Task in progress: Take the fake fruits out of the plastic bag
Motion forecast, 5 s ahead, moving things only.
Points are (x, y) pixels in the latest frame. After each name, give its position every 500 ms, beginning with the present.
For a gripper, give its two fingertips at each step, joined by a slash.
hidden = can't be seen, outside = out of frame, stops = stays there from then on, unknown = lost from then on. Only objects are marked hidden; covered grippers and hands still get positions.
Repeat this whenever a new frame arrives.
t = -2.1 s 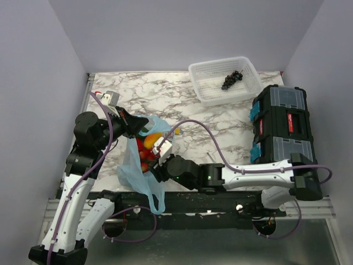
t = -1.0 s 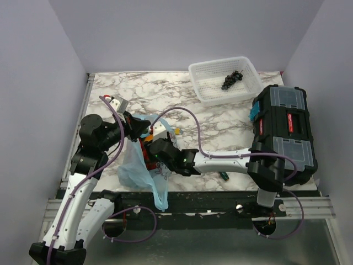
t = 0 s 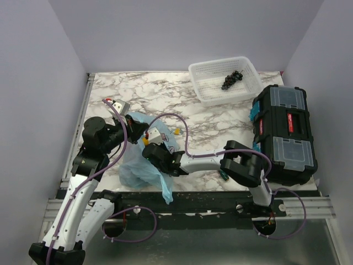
bumpy round red fruit: hidden hidden (152, 142) (171, 131) (204, 102) hidden hidden (206, 93) stops
robot's left gripper: (148, 124)/(148, 124) (147, 123)/(147, 123) (146, 122)/(146, 122) (144, 119)/(144, 119) (145, 116)/(145, 116) (147, 122)/(147, 122) stops
robot's right gripper: (148, 154)/(161, 148) (151, 154)/(160, 149) (149, 149)/(159, 144) (167, 139)/(176, 133) (205, 99)/(216, 100) (207, 79)/(217, 80) (205, 88)/(215, 89) (204, 91)/(218, 92) (191, 108)/(205, 107) (181, 133)/(194, 129) (158, 141)/(165, 136)

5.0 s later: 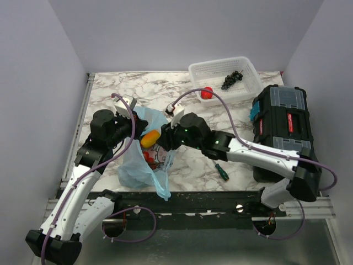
bunch of red-yellow lychees: (147, 161) (147, 161) (147, 161) hidden hidden (146, 150) (149, 147) (151, 138) (152, 131) (170, 117) (209, 95)
robot's left gripper: (148, 122)/(148, 122) (145, 121)/(145, 121) (143, 121)/(143, 121) (145, 122)/(145, 122) (145, 122)/(146, 122) (145, 121)/(145, 121) (139, 120)/(139, 120) (140, 119)/(140, 119) stops
robot's right gripper: (156, 141)/(163, 137) (144, 157)/(151, 151) (134, 164)/(146, 152) (131, 179)/(142, 166) (139, 172)/(144, 166) (141, 158)/(148, 152) (150, 155)/(156, 149) (149, 146)/(156, 141) (146, 142)/(152, 136) (161, 125)/(169, 120) (203, 100)/(212, 100)

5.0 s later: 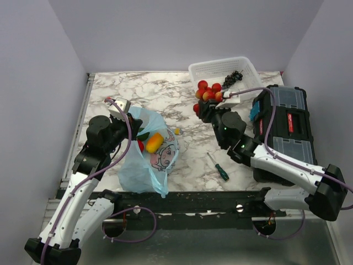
bunch of red-yellow lychees: (208, 96) (222, 81) (219, 76) (217, 80) (216, 84) (216, 88) stops
robot's left gripper: (142, 120)/(142, 120) (142, 120)/(142, 120) (143, 121)/(144, 121) (145, 122)/(145, 122) (144, 122)/(145, 122) (144, 122)/(144, 122) (144, 122)/(144, 122) (146, 122)/(146, 122) (151, 123)/(151, 123) stops
robot's right gripper: (201, 100)/(210, 101) (218, 83)/(226, 85) (215, 73)/(223, 74) (217, 77)/(225, 78) (217, 83)/(224, 84) (213, 83)/(225, 85) (214, 79)/(228, 82) (197, 108)/(211, 108) (178, 125)/(189, 118) (149, 172)/(156, 161) (143, 182)/(152, 172)

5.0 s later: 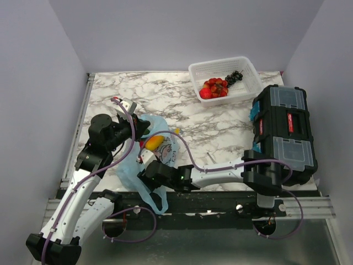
light blue plastic bag: (148, 157) (149, 156) (149, 156) (150, 156) (155, 154) (156, 152) stops
orange-yellow mango: (154, 142) (155, 140) (156, 139) (156, 140) hidden hidden (151, 137) (159, 131) (182, 113) (200, 99) hidden
robot's right gripper: (144, 181)/(153, 171) (149, 159)/(162, 150) (149, 147)/(162, 141) (145, 140)/(161, 141) (147, 137)/(164, 141) (151, 140)/(160, 141) (147, 142)/(156, 141) (160, 144)/(168, 141) (180, 123)/(189, 122) (209, 93)/(219, 95) (225, 78)/(232, 82)

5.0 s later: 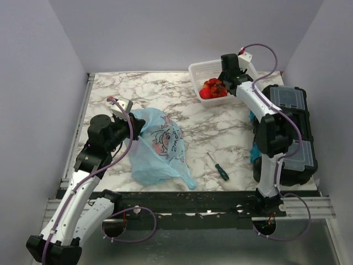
light blue plastic bag: (158, 150) (158, 150) (158, 150) (158, 150) (156, 151) (152, 153) (148, 155) (145, 156) (146, 157) stops
robot's left gripper: (144, 120)/(145, 120) (145, 120)/(145, 120) (145, 121)/(145, 121) (146, 121)/(146, 121) (146, 121)/(147, 121) (146, 121)/(147, 121) (128, 121)/(139, 123) (110, 127)/(133, 130) (118, 146)/(137, 143) (126, 150)/(131, 148) (122, 153)/(140, 148)
robot's right gripper: (225, 78)/(232, 82) (230, 84)/(237, 88) (227, 87)/(238, 93) (211, 91)/(224, 95) (167, 135)/(173, 132) (151, 145)/(156, 141) (130, 159)/(134, 155) (131, 163)/(139, 155) (135, 166)/(146, 157) (149, 156)/(161, 152) (151, 150)/(163, 147)

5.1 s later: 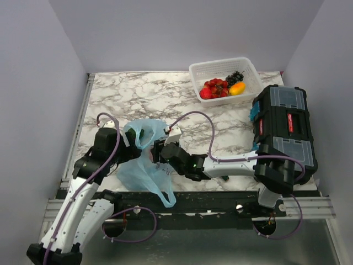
light blue plastic bag: (147, 158) (158, 148) (156, 154) (156, 153) stops
smooth red apple: hidden (143, 143) (167, 150) (164, 150) hidden hidden (163, 150) (160, 152) (159, 151) (169, 140) (189, 119)
dark green fruit: (137, 134) (143, 131) (157, 136) (153, 138) hidden hidden (162, 133) (161, 134) (163, 135) (167, 136) (167, 137)
robot's left gripper: (124, 154)/(140, 149) (142, 132)/(142, 132) (146, 144)/(146, 144) (147, 148)/(147, 148) stops
robot's right gripper: (152, 149)/(163, 146) (173, 130)/(185, 130) (157, 148)/(170, 143) (158, 147)/(174, 140) (164, 146)/(180, 139) (164, 140)/(176, 136) (160, 143)/(172, 137) (153, 159)/(162, 152) (154, 156)/(161, 147) (159, 145)/(166, 135) (194, 111)/(209, 111)

